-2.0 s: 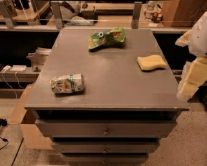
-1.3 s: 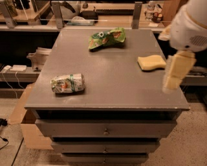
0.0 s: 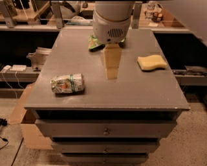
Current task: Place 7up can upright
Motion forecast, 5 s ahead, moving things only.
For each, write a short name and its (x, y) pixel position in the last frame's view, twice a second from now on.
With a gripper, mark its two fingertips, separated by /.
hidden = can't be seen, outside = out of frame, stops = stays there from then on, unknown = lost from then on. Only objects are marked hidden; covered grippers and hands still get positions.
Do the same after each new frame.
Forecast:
white gripper with yellow fingers: (112, 82)/(112, 34) (90, 87)/(90, 41) (77, 92)/(76, 47) (68, 96)/(67, 52) (60, 100)/(58, 58) (63, 100)/(60, 59) (66, 101)/(63, 60) (67, 101)/(64, 62) (68, 100)/(64, 65) (67, 97)/(64, 73) (66, 96)/(64, 76)

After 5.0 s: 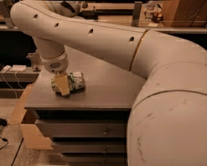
silver and green 7up can: (68, 82) (66, 75) (64, 69) (61, 63) (60, 60) (58, 58) (57, 56) (57, 61) (57, 65) (57, 67) (57, 59)
white gripper with yellow fingers: (66, 96)/(64, 76) (65, 89)/(62, 70) (62, 82)/(61, 63) (58, 75)/(60, 57) (55, 72)/(58, 54) (52, 70)/(56, 52) (49, 67)/(53, 50) (48, 71)/(53, 54) (47, 76)/(53, 57) (45, 75)/(51, 58) (44, 65)/(50, 49)

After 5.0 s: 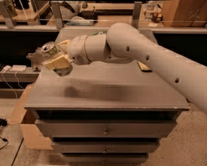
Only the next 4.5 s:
silver and green 7up can: (57, 59) (58, 58) (57, 60) (57, 65) (59, 69) (60, 70) (60, 70) (61, 69) stops
white gripper with yellow fingers: (44, 65)/(50, 49) (45, 63)/(52, 48) (43, 65)/(51, 49) (44, 69)/(52, 53) (46, 73)/(53, 58) (47, 75)/(55, 59) (48, 74)/(55, 59) (49, 77)/(60, 56) (49, 88)/(71, 50) (55, 89)/(76, 49)

